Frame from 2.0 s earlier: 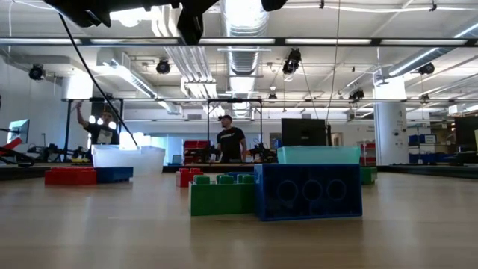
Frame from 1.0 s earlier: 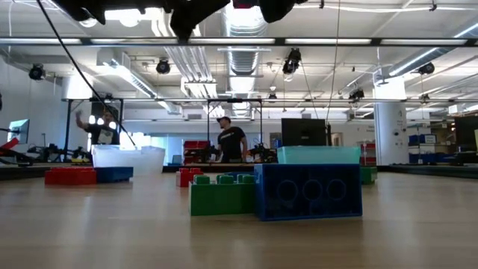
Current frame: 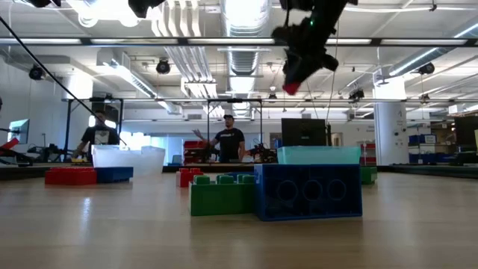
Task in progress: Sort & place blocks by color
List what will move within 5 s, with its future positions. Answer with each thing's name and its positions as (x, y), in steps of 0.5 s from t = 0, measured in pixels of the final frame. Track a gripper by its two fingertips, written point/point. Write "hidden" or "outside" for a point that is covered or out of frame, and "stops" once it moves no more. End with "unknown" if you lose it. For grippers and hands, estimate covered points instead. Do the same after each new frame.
small red block: (292, 84) (313, 130) hidden hidden hidden hidden hidden hidden hidden hidden hidden
robot's left gripper: outside outside outside outside (192, 19)/outside (159, 110)/(170, 101) (110, 149)/(123, 155) (113, 162)/(127, 170) (112, 168)/(125, 178) (114, 168)/(127, 178) (119, 170)/(126, 175)
robot's right gripper: (289, 85)/(293, 87) (310, 129)/(314, 129) (307, 151)/(312, 151) (302, 143)/(313, 144) (284, 91)/(294, 92) (286, 47)/(294, 54) (293, 47)/(300, 56) stops

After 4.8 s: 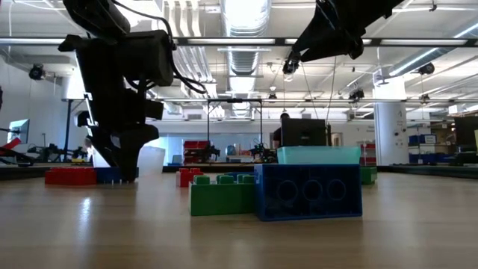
long blue block: (116, 174) (118, 173) (128, 149) (184, 45) hidden hidden hidden hidden hidden (170, 16) (171, 14)
robot's left gripper: (117, 169)/(128, 176) (120, 169)/(126, 174) (135, 146)/(140, 147) (204, 27)/(202, 18) outside outside outside outside outside (193, 16)/outside (192, 16)/outside
robot's right gripper: (294, 50)/(301, 59) (294, 50)/(301, 59) (294, 50)/(301, 58) (283, 21)/(285, 31) outside outside outside outside outside outside (194, 13)/(194, 0)

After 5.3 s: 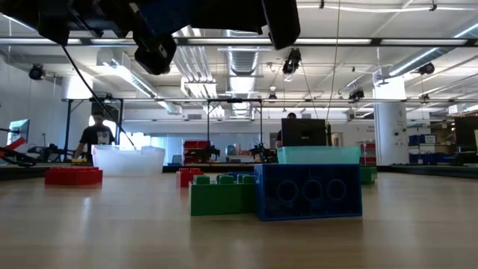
long blue block: (171, 13) (169, 13) (195, 28) (312, 51) (432, 59) hidden hidden hidden hidden hidden hidden
robot's left gripper: (193, 15)/outside (192, 15)/outside (197, 23)/outside (193, 46)/(187, 31) (192, 50)/(190, 38) stops
robot's right gripper: (191, 21)/(190, 8) (186, 14)/(185, 9) (194, 20)/(193, 16) (316, 60)/(314, 65) outside outside (426, 98)/(426, 98) (348, 101)/(350, 103) (342, 145)/(342, 145) (340, 169)/(340, 169) (303, 152)/(303, 152)

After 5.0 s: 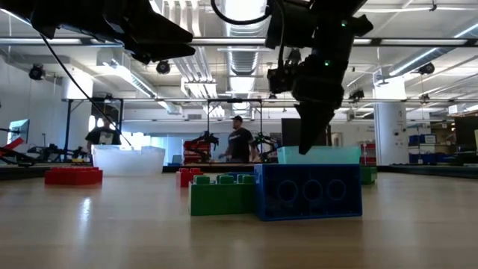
long green block: hidden hidden hidden hidden (234, 103) (201, 57) (195, 55) (189, 62) (183, 73) (164, 113) (143, 160)
robot's left gripper: (192, 51)/(190, 39) (192, 51)/(190, 39) (192, 50)/(190, 38) (192, 50)/(190, 38) (194, 43)/(190, 28) (205, 37)/(196, 18) (214, 37)/(208, 21) (212, 35)/(209, 28) (204, 54)/(206, 52) (150, 98)/(157, 102) (143, 116)/(156, 124)
robot's right gripper: (303, 152)/(303, 152) (308, 159)/(291, 153) (308, 185)/(290, 177) (291, 168)/(285, 164) (224, 103)/(224, 104) (196, 69)/(200, 74) (189, 59)/(193, 64) (189, 60)/(193, 65) (194, 48)/(206, 69) (223, 54)/(237, 76) (222, 66)/(237, 87)

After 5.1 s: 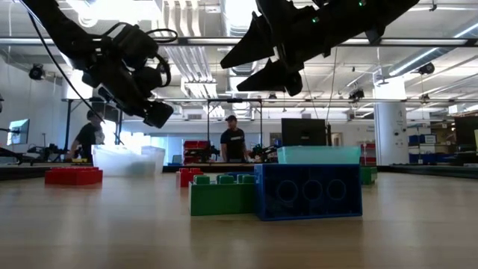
small red block: (190, 177) (190, 177) (190, 177) (190, 177) (195, 160) (209, 117) (223, 74) (227, 55) (229, 43) (230, 30) (231, 31)
robot's left gripper: (143, 116)/(156, 124) (166, 103)/(178, 108) (188, 116)/(185, 113) (189, 157)/(185, 156) (186, 170)/(188, 174) (188, 170)/(189, 171) (219, 76)/(216, 66) (220, 56)/(214, 39) (227, 38)/(221, 18) (226, 40)/(220, 21) (226, 42)/(220, 23)
robot's right gripper: (222, 66)/(237, 87) (227, 75)/(241, 97) (234, 77)/(248, 98) (236, 66)/(249, 91) (236, 67)/(249, 91) (236, 73)/(249, 95) (246, 55)/(246, 59) (238, 14)/(228, 16) (239, 19)/(229, 16) (234, 21)/(232, 20) (235, 22)/(231, 20)

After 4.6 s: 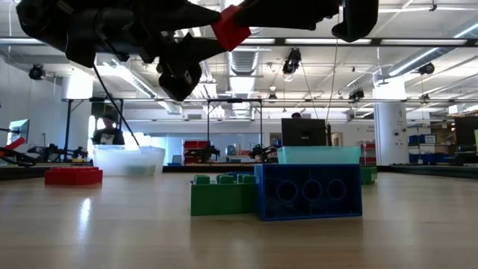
small red block: (231, 28) (232, 31) (229, 35) (226, 40) (229, 40) (258, 72) (287, 103) (317, 134) hidden hidden hidden
robot's left gripper: (226, 41)/(220, 22) (225, 44)/(220, 26) (223, 54)/(218, 36) (222, 52)/(216, 33) (225, 51)/(218, 29) (217, 92)/(207, 70) (179, 99)/(184, 92) (178, 97)/(183, 88) (174, 105)/(180, 98) (98, 150)/(110, 151) (68, 156)/(79, 159)
robot's right gripper: (234, 21)/(232, 20) (236, 23)/(231, 20) (231, 4)/(223, 3) (215, 52)/(207, 47) (217, 55)/(212, 52) (265, 85)/(259, 83) (288, 104)/(288, 101) (314, 135)/(318, 134) (309, 135)/(318, 133) (287, 123)/(293, 123) (273, 115)/(278, 116)

